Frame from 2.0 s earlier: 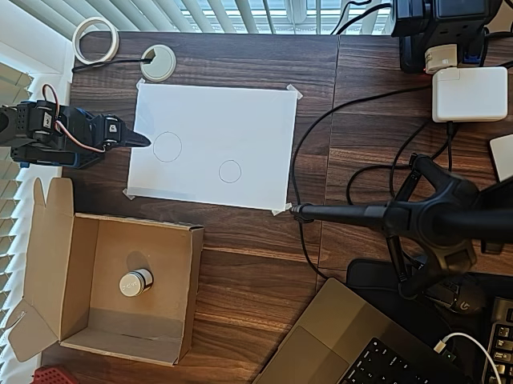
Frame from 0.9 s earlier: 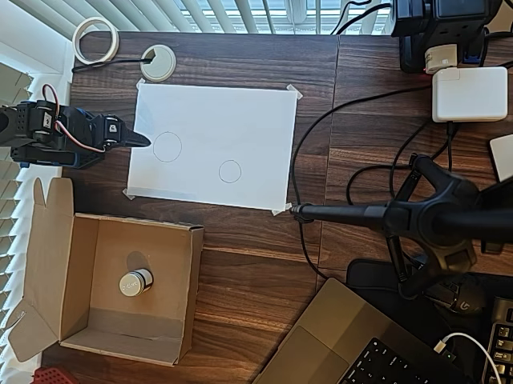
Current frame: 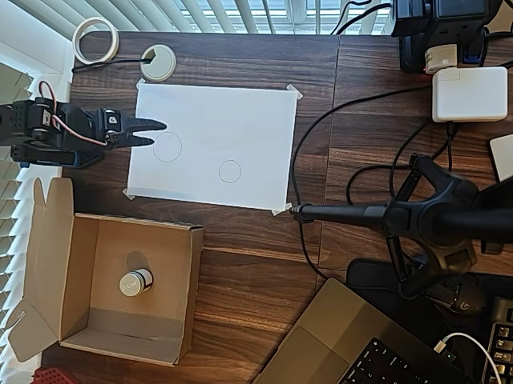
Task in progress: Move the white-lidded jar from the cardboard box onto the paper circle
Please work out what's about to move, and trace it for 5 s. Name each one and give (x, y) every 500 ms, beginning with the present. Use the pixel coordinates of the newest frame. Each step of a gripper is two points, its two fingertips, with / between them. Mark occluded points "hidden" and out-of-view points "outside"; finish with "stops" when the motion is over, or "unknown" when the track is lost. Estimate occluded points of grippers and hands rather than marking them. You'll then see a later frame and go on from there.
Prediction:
white-lidded jar: (136, 282) (136, 282) (136, 282) (136, 282) (136, 282) (136, 282) (135, 282) (135, 283) (134, 284) (135, 294) (155, 269)
gripper: (156, 142)/(167, 131) (153, 174)/(166, 155) (135, 302)/(159, 290) (119, 347)/(151, 329) (131, 314)/(163, 290) (133, 300)/(164, 275) (133, 297)/(160, 274) (133, 294)/(153, 276) (133, 297)/(148, 284) (136, 308)/(153, 294) (149, 295)/(167, 277)

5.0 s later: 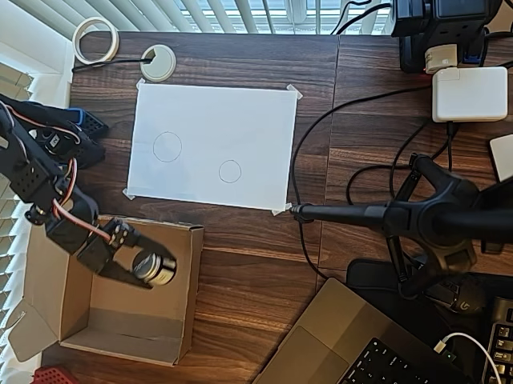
white-lidded jar: (155, 269) (194, 192) (210, 165) (222, 171) (224, 171) stops
gripper: (149, 295)/(167, 277) (211, 183)/(217, 160) (220, 178)/(223, 158) (232, 185)/(236, 164) (235, 184)/(238, 164) (239, 182)/(243, 162) (239, 182)/(243, 162) (239, 183)/(242, 163) (238, 182)/(241, 162) (243, 183)/(248, 153) (221, 154)/(227, 120)

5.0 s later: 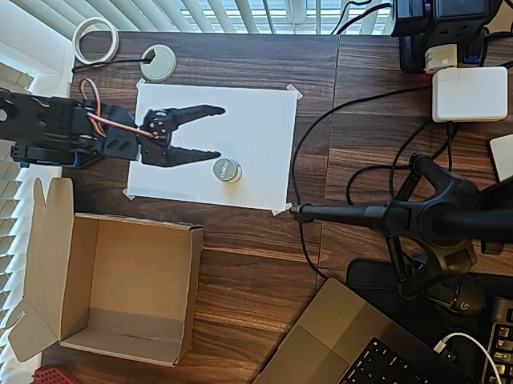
gripper: (221, 154)/(227, 120) (173, 129)/(179, 123) (154, 137)/(154, 137) (153, 143)/(153, 143) stops

